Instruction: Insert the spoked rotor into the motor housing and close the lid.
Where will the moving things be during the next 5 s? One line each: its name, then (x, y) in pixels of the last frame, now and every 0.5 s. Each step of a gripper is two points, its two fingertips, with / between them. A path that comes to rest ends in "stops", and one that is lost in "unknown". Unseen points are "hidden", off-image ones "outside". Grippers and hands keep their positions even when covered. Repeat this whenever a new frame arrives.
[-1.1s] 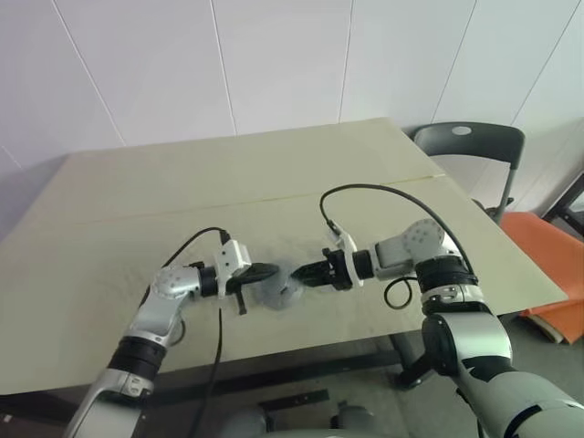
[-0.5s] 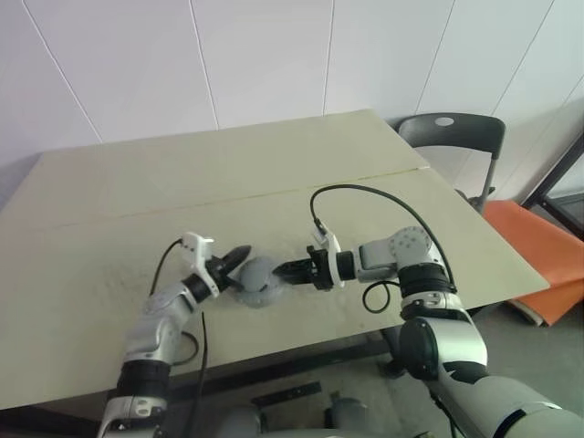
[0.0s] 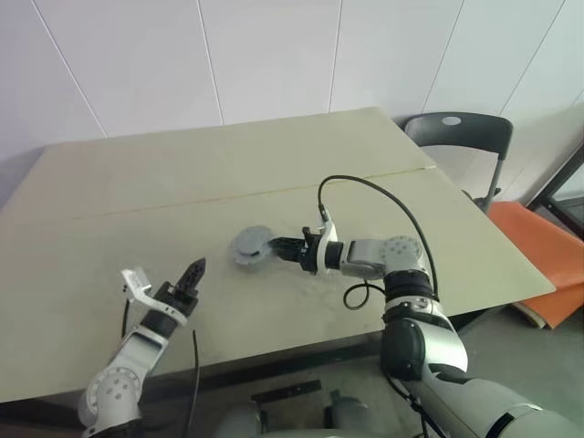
grey round motor housing with lid: (253, 246) (240, 245) (241, 245) (238, 243) (235, 239) (223, 230) (151, 239) (130, 240) (121, 251) (121, 256) (135, 252)
left gripper: (204, 258)/(201, 269) (215, 243)/(215, 266) (222, 238)/(227, 264) (231, 230)/(233, 251) (235, 223)/(234, 235) (220, 214)/(219, 227) (151, 221)/(153, 234) (131, 222)/(136, 235) (121, 229)/(127, 242) (129, 235)/(122, 246) (165, 237)/(120, 245)
right gripper: (267, 242)/(272, 250) (255, 239)/(260, 246) (255, 240)/(259, 247) (252, 236)/(258, 244) (251, 232)/(256, 240) (253, 207)/(261, 228) (254, 201)/(260, 223) (256, 203)/(263, 224) (255, 205)/(263, 226) (258, 210)/(265, 226) (266, 216)/(271, 222)

